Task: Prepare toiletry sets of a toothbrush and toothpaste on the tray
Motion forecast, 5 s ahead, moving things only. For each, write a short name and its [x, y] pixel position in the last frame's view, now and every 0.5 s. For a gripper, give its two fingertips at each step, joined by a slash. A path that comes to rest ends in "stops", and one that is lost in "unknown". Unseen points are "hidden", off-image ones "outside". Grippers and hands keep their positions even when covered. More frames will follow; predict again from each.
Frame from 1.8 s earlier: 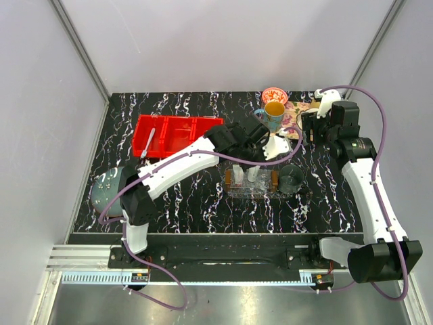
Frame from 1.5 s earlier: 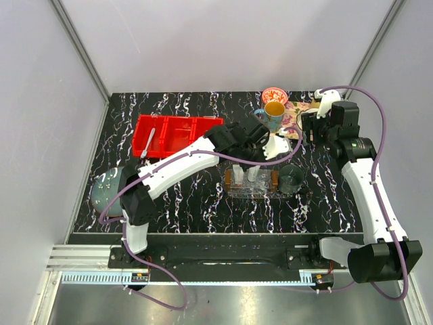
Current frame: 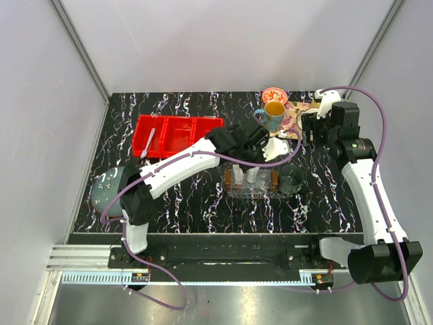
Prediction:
robot's left gripper: [254, 165]/[254, 166] [254, 166]/[254, 166] [254, 167]/[254, 167] [254, 167]/[254, 167] [253, 166]/[253, 169] [253, 165]/[254, 169] [250, 155]/[254, 168] [229, 141]/[235, 154] [182, 119]/[195, 130] [155, 121]/[168, 126] [143, 129]/[153, 131]
robot's right gripper: [304, 134]/[326, 130] [304, 134]/[326, 130] [304, 134]/[326, 130] [304, 134]/[326, 130] [304, 134]/[326, 130] [304, 134]/[325, 130] [302, 135]/[323, 131] [299, 135]/[320, 131] [297, 131]/[322, 127] stops

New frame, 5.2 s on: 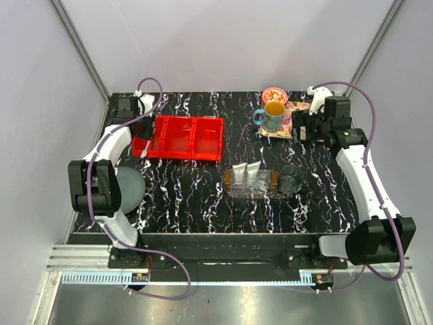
light blue toothbrush: [148, 143] [148, 143] [148, 143] [148, 143] [148, 144] [164, 143] [181, 142] [197, 141] hidden hidden hidden
robot's left gripper: [143, 133]/[152, 135] [144, 137]/[151, 138] [144, 140]/[150, 142] [146, 144]/[150, 145] [147, 144]/[149, 145] [146, 144]/[148, 144] [144, 135]/[145, 135] [181, 143]/[182, 144] [206, 161]/[206, 163] [214, 164]/[213, 165] [218, 164]/[218, 165]
robot's right gripper: [293, 133]/[317, 128] [292, 135]/[316, 131] [292, 136]/[316, 131] [292, 136]/[316, 131] [292, 136]/[316, 131] [292, 136]/[316, 131] [286, 138]/[308, 130] [269, 135]/[284, 120] [250, 157]/[257, 140] [236, 174]/[240, 158] [232, 179]/[235, 165]

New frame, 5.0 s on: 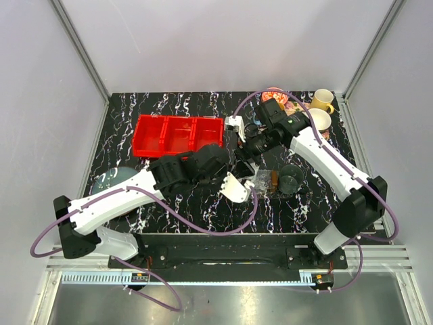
light blue toothbrush: hidden hidden [229, 136] [230, 125] [230, 116] [231, 106] [230, 103] [230, 102] [229, 102] [230, 109] [231, 116]
robot's left gripper: [218, 164]/[218, 165] [219, 161]/[219, 163] [218, 135]/[221, 157] [188, 106]/[206, 121] [209, 100]/[224, 108] [224, 100]/[235, 107] [227, 104]/[236, 109] [232, 104]/[237, 107] [236, 107]/[238, 109] [237, 109]/[238, 110] [232, 112]/[233, 113]
robot's right gripper: [232, 179]/[235, 165] [232, 175]/[232, 174] [235, 167]/[235, 167] [237, 129]/[237, 128] [237, 113]/[238, 113] [235, 119]/[236, 119] [235, 119]/[235, 119] [234, 119]/[234, 119] [233, 120]/[233, 120] [231, 123]/[236, 118] [241, 129]/[252, 118]

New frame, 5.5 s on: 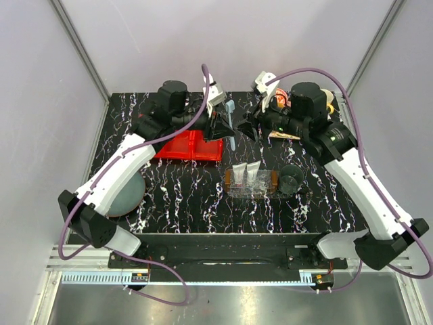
light blue toothbrush: [231, 125] [235, 128] [238, 131] [237, 129] [246, 129] [265, 134] [271, 145] [266, 154] [266, 158] [266, 159] [266, 161]
robot's left gripper: [235, 130]/[236, 132] [239, 133]/[240, 136] [241, 136]/[242, 138] [242, 135]/[242, 137] [241, 130]/[243, 134] [223, 121]/[228, 129] [213, 123]/[218, 130] [210, 126]/[216, 134] stops
robot's right gripper: [235, 127]/[243, 116] [232, 128]/[237, 121] [233, 124]/[237, 119] [233, 122]/[234, 120] [238, 118]/[238, 117] [269, 120]/[269, 120] [268, 140]/[269, 139] [263, 149]/[264, 149] [264, 151]/[265, 151] [265, 152]/[265, 152] [265, 155]/[265, 155]

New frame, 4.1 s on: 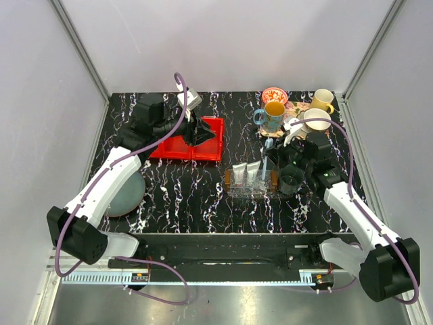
light blue toothbrush: [266, 158] [266, 160] [266, 162] [265, 163] [264, 164] stops
robot's right gripper: [265, 151]/[265, 151] [265, 153]/[265, 153] [264, 155]/[265, 155] [264, 156]/[264, 155] [262, 158]/[263, 157] [262, 159]/[262, 159] stops

